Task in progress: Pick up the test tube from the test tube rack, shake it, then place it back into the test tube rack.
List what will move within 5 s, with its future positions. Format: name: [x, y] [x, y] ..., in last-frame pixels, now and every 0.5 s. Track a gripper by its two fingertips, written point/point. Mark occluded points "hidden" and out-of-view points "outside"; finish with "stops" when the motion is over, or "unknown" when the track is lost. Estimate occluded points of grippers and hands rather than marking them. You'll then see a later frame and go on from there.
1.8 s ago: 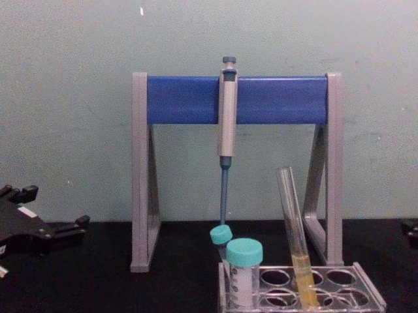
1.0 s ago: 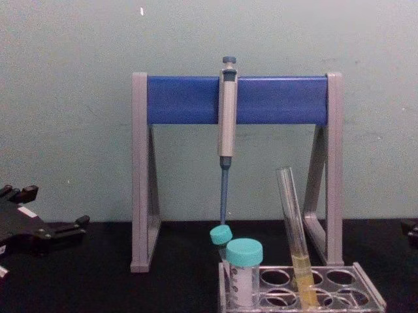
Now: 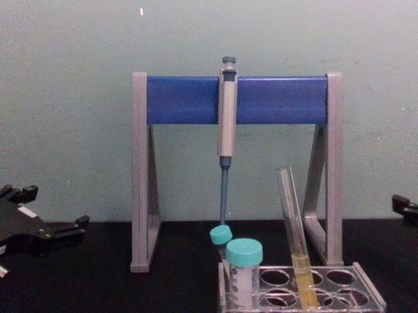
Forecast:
glass test tube with yellow liquid: [298, 243] [298, 243] [298, 243] [298, 243] [298, 243] [298, 243] [298, 243] [299, 242] [303, 223] [311, 176] [319, 130]
robot's right gripper: [395, 202]/outside [337, 203]/[373, 174] [290, 211]/[324, 186] [271, 218]/[306, 194] [267, 219]/[302, 195] [267, 218]/[302, 195] [272, 214]/[296, 198] [282, 209]/[290, 203] [282, 209]/[290, 203] [291, 174]/[299, 170] [311, 88]/[320, 86]

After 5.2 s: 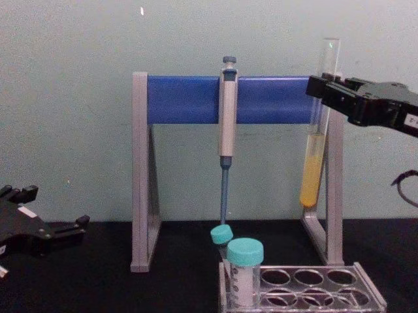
glass test tube with yellow liquid: [319, 123] [317, 122] [320, 123] [335, 128] [349, 134] [317, 125] [335, 142] [350, 136] [313, 110] [313, 132] [339, 143]
robot's right gripper: [312, 84]/[321, 81] [311, 84]/[320, 81] [302, 81]/[311, 78] [316, 107]/[322, 104] [334, 102]/[343, 95] [308, 80]/[317, 78] [320, 103]/[326, 102] [337, 97]/[345, 92] [309, 69]/[317, 69] [309, 86]/[314, 86] [336, 112]/[342, 107]

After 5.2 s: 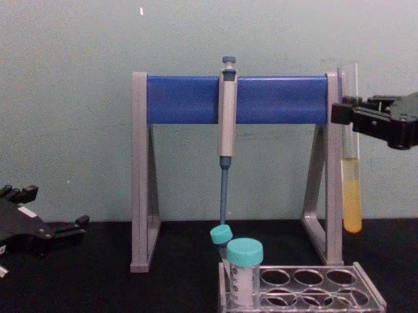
glass test tube with yellow liquid: [350, 147] [330, 121] [323, 124] [323, 135] [321, 145] [315, 169] [311, 198] [307, 222] [304, 235] [303, 241] [303, 243]
robot's right gripper: [336, 110]/[343, 104] [321, 75]/[329, 71] [313, 80]/[319, 79] [316, 92]/[322, 91] [314, 99]/[320, 96] [305, 131]/[311, 127] [298, 155]/[304, 150] [293, 183]/[300, 177] [288, 201]/[295, 195] [287, 209]/[293, 204] [286, 213]/[292, 207]

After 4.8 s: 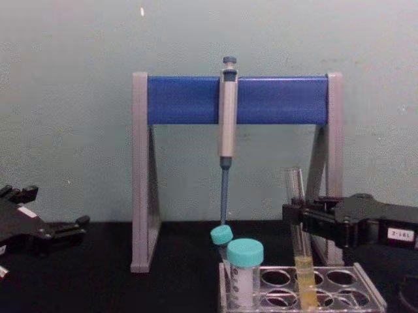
robot's right gripper: [286, 213]/[292, 207] [286, 213]/[292, 207] [284, 217]/[293, 208] [276, 222]/[298, 202] [275, 223]/[301, 199] [294, 160]/[322, 141] [354, 140]/[402, 125] [358, 223]/[406, 204] stops

